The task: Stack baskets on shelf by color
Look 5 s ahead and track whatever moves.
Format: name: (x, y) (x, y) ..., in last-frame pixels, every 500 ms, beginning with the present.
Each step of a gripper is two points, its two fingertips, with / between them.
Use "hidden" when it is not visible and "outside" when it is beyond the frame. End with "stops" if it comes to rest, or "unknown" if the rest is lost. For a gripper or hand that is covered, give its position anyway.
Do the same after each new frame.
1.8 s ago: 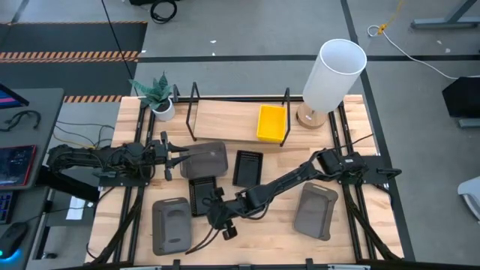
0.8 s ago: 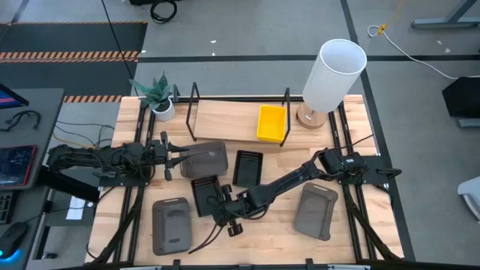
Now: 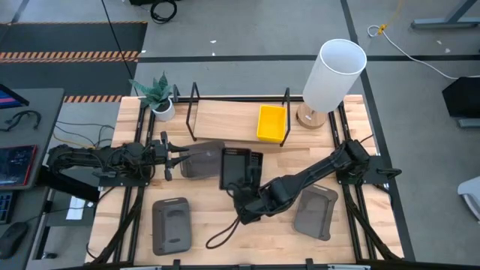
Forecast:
small black basket: (235, 169) (240, 172) (245, 175) (250, 178) (250, 175) (249, 172) (249, 170) (249, 170) (250, 162) (247, 149) (245, 136)
small black basket: (247, 169) (247, 169) (247, 169) (247, 169) (248, 169) (248, 169) (248, 169) (249, 170) (250, 163) (247, 150) (245, 137)
robot's right gripper: (241, 190)/(241, 190) (251, 183)/(251, 183) (253, 185)/(253, 184) (252, 187)/(253, 184) (251, 191)/(251, 184) (247, 192)/(247, 185) (248, 189)/(249, 186) (250, 189)/(250, 188) (250, 182)/(250, 182) (247, 163)/(247, 162) (243, 144)/(243, 143)

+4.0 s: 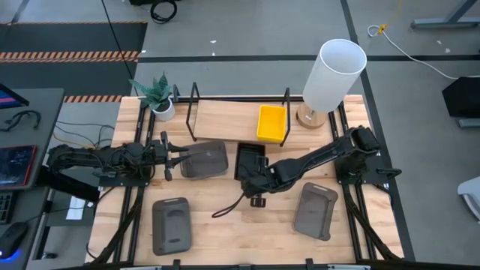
small black basket: (250, 162) (247, 149) (245, 136) (243, 123) stops
small black basket: (250, 163) (247, 150) (245, 137) (243, 124) stops
robot's right gripper: (250, 182)/(250, 182) (247, 163)/(247, 162) (243, 144)/(243, 143) (243, 141)/(243, 140) (244, 140)/(244, 139) (245, 138)/(245, 137) stops

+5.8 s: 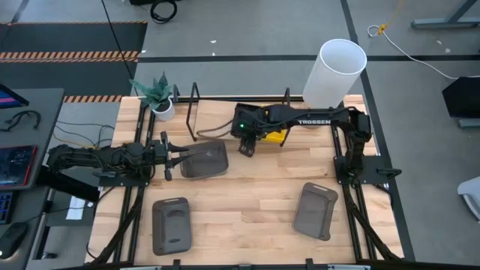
gray basket: (316, 211) (316, 211) (316, 211) (316, 211) (316, 211) (291, 202) (260, 191) (257, 191) (241, 194) stops
robot's right gripper: (243, 143)/(247, 133) (255, 183)/(254, 172) (260, 193)/(257, 182) (276, 187)/(276, 176) (304, 207)/(304, 198) (299, 208)/(300, 202) (252, 189)/(253, 184) (289, 188)/(290, 182) (263, 213)/(263, 207) (260, 192)/(260, 186) (253, 172)/(254, 167)

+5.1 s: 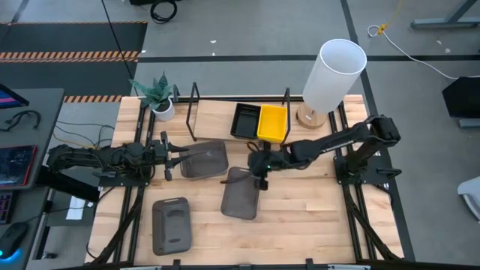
gray basket: (241, 194) (251, 194) (261, 205) (265, 222) (265, 222) (264, 221) (257, 208) (250, 194) stops
robot's left gripper: (189, 150)/(190, 156) (190, 150)/(191, 156) (190, 150)/(191, 156) (190, 150)/(191, 156) (190, 150)/(191, 156) (190, 150)/(191, 156) (190, 150)/(191, 156) (190, 150)/(191, 156) (190, 150)/(191, 156) (189, 148)/(190, 152) (187, 140)/(188, 144)
robot's right gripper: (248, 171)/(249, 166) (260, 174)/(261, 170) (283, 205)/(284, 201) (274, 199)/(274, 194) (252, 206)/(250, 201) (250, 212)/(247, 207) (247, 193)/(247, 188) (251, 180)/(252, 175) (267, 162)/(269, 156) (284, 172)/(285, 166) (290, 169)/(289, 166)

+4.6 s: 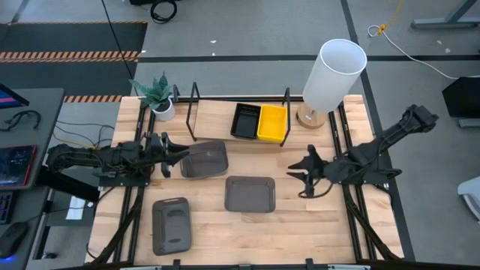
gray basket: (204, 159) (204, 159) (204, 159) (204, 159) (204, 159) (204, 159) (204, 159) (204, 159) (202, 158) (218, 158) (230, 165)
robot's left gripper: (189, 147)/(189, 152) (187, 140)/(188, 144) (187, 142)/(188, 146) (189, 145)/(189, 149) (199, 157)/(200, 162) (204, 163)/(207, 171) (207, 170)/(210, 179) (205, 174)/(207, 179) (204, 178)/(204, 178) (220, 176)/(220, 177) (250, 198)/(250, 199)
robot's right gripper: (286, 173)/(287, 168) (291, 165)/(290, 163) (295, 162)/(295, 162) stops

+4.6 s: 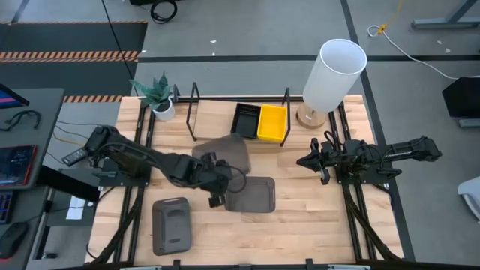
gray basket: (250, 194) (250, 194) (250, 194) (247, 192) (240, 187) (238, 185) (238, 185) (237, 185) (234, 185) stops
gray basket: (222, 157) (232, 167) (241, 177) (245, 183) (239, 182) (237, 182) (237, 182) (236, 182) (233, 182) stops
robot's left gripper: (226, 180)/(226, 180) (252, 202)/(252, 203) (253, 209)/(253, 209) (247, 203)/(247, 204) (239, 201)/(239, 202) (239, 200)/(240, 205) (243, 199)/(244, 204) (240, 200)/(240, 201) (236, 200)/(236, 201) stops

